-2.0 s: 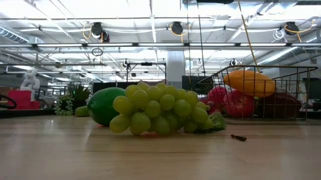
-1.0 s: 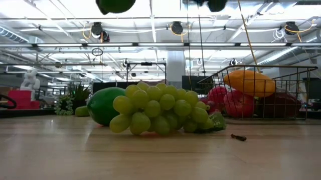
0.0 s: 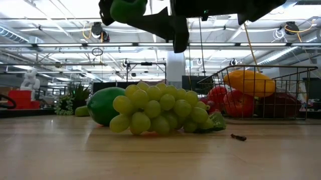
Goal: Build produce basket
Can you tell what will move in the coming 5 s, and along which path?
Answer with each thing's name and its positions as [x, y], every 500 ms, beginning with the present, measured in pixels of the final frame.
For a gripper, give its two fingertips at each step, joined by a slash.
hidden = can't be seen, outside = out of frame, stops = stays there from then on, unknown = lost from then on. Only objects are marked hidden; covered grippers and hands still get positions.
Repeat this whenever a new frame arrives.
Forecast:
small green pepper: [128, 8] [132, 9] [133, 8] [144, 22] [173, 25] [206, 47] hidden hidden hidden hidden hidden
robot's left gripper: [136, 19]/[134, 1] [142, 14]/outside [144, 3]/outside [122, 9]/outside [118, 16]/[125, 4] [118, 16]/[124, 3] [118, 15]/[124, 3] [120, 17]/[126, 5] [122, 17]/[127, 4] [119, 21]/[120, 8] [111, 57]/[111, 50]
robot's right gripper: [129, 18]/outside [128, 11]/outside [128, 12]/outside [138, 26]/[143, 16] [164, 20]/[169, 18] [206, 47]/[213, 46] [221, 70]/[229, 71] [236, 82]/[245, 81] [234, 79]/[246, 78] [229, 45]/[236, 52] [234, 33]/[241, 41]

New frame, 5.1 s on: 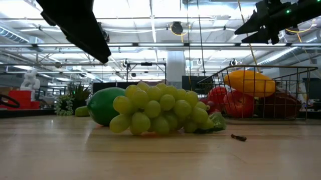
large green avocado: [110, 107] [109, 106] [108, 106] [110, 95] [115, 69] [121, 46] [127, 27] [133, 8] [135, 0] stops
robot's left gripper: [109, 61]/[112, 55] [108, 87]/[118, 96] [108, 97]/[119, 108] [107, 101]/[117, 114] [113, 84]/[118, 90] [125, 36]/[126, 33] outside/[129, 8] outside/[134, 5] outside/[134, 6] outside/[135, 4] outside
robot's right gripper: [235, 34]/[241, 42] [234, 32]/[239, 41] [234, 32]/[239, 42] [234, 32]/[239, 42] [233, 27]/[234, 39] [226, 18]/[225, 31] [224, 15]/[222, 28] stops

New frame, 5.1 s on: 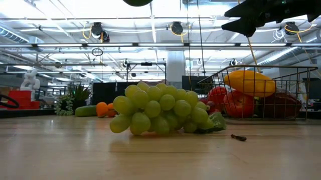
large green avocado: [136, 0] [137, 0] [138, 0] [143, 0] [148, 1] [150, 4] [148, 11] [147, 12] [151, 14] [167, 17] [200, 27]
robot's left gripper: outside [138, 1]/outside [136, 5]/outside [140, 3]/outside [153, 13]/outside [154, 20]/outside [152, 27]/[149, 4] [151, 27]/[149, 4] [156, 14]/outside [140, 19]/outside [137, 22]/[142, 4]
robot's right gripper: [224, 14]/[222, 27] [224, 11]/[222, 24] [225, 6]/[221, 20] [225, 7]/[220, 19] [212, 5]/[202, 11] outside/[180, 2] [166, 13]/[160, 6] [147, 12]/[145, 2] [149, 12]/[145, 4] [163, 14]/[160, 14] [197, 28]/[198, 28]

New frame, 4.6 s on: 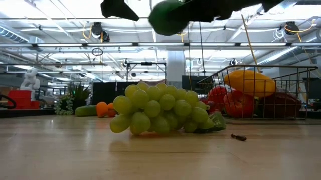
large green avocado: [169, 17] [205, 29] [227, 50] hidden hidden hidden hidden hidden hidden hidden hidden
robot's left gripper: [139, 19]/outside [137, 22]/[142, 4] [138, 22]/[142, 5] [140, 22]/[146, 7] [140, 22]/[146, 6] [140, 22]/[145, 6] [139, 31]/[148, 25] [142, 52]/[156, 49] [147, 74]/[162, 72] [150, 92]/[167, 92] [146, 102]/[164, 102]
robot's right gripper: [167, 15]/[164, 16] [200, 29]/[202, 29] [222, 47]/[226, 49] [236, 63]/[242, 65] [247, 74]/[255, 74] [244, 72]/[252, 73] [219, 40]/[227, 40] [215, 19]/[226, 16] stops

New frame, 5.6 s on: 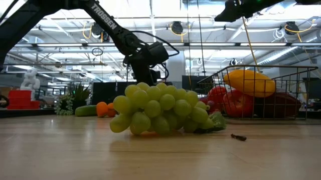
green lime: hidden hidden [160, 49] [165, 35] [171, 22] [172, 18] [173, 17] [174, 16] [175, 13] [175, 12] [171, 18]
robot's left gripper: [147, 105]/[161, 106] [150, 94]/[163, 94] [153, 50]/[163, 50] [162, 24]/[165, 31] [169, 14]/[167, 27] [173, 10]/[168, 25] [171, 11]/[170, 23] [167, 16]/[174, 18] [166, 20]/[176, 13] [170, 14]/[179, 6] [168, 15]/[170, 20]
robot's right gripper: [215, 20]/[227, 17] [215, 22]/[226, 19] [215, 24]/[226, 21] [215, 24]/[226, 21] [215, 24]/[226, 21] [215, 24]/[226, 21] [215, 24]/[226, 21] [215, 24]/[226, 21] [215, 24]/[226, 21] [214, 22]/[225, 20] outside/[209, 15]

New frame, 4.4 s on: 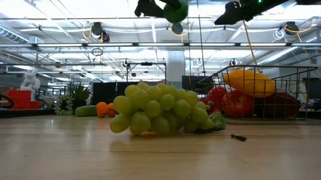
green lime: [176, 11] [172, 16] [168, 22] [171, 23] [174, 23] [178, 26] [184, 32] [200, 53] [214, 65] [223, 74] [229, 82]
robot's left gripper: [169, 16]/[180, 6] [171, 12]/[174, 15] [165, 18]/[164, 27] [168, 17]/[166, 26] [171, 17]/[169, 26] [172, 22]/[170, 31] [162, 30]/[161, 41] [147, 46]/[147, 54] [145, 50]/[145, 55] stops
robot's right gripper: [215, 23]/[226, 21] [207, 3]/[212, 14] [191, 13]/[194, 32] [179, 12]/[181, 33] [176, 9]/[177, 30] [177, 15]/[177, 32] [185, 16]/[186, 32] [197, 47]/[203, 55] [212, 60]/[218, 66] [220, 75]/[228, 77] [221, 76]/[231, 77]

